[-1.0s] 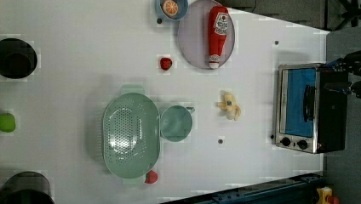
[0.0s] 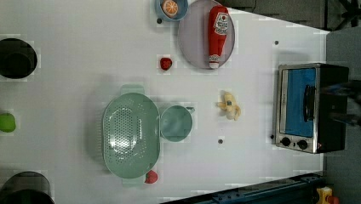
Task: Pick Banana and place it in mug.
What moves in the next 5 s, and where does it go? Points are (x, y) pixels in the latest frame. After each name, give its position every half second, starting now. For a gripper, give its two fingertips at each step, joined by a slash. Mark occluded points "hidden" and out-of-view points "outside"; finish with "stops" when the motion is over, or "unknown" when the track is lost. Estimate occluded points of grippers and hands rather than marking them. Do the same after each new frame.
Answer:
yellow peeled toy banana: (230, 106) (230, 106) (230, 106) (228, 107) (227, 105) (234, 104) (267, 105) (315, 101) (293, 109) (228, 129) (195, 121)
black robot gripper: (319, 91)/(329, 116) (273, 101)/(285, 121) (242, 103)/(255, 119) (225, 105)/(239, 119) (221, 105)/(231, 113) (228, 104)/(236, 109) (260, 105)/(268, 109) (306, 100)/(313, 104) (284, 109)/(290, 112) (220, 129)/(227, 132) (188, 122)/(195, 126)

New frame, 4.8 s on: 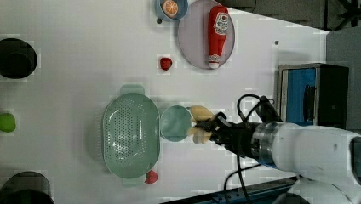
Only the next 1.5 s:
yellow peeled toy banana: (201, 124) (185, 118) (181, 120) (176, 122)
black robot gripper: (194, 125)/(200, 128) (181, 118)/(188, 122) (200, 112)/(211, 127) (219, 107)/(235, 131)

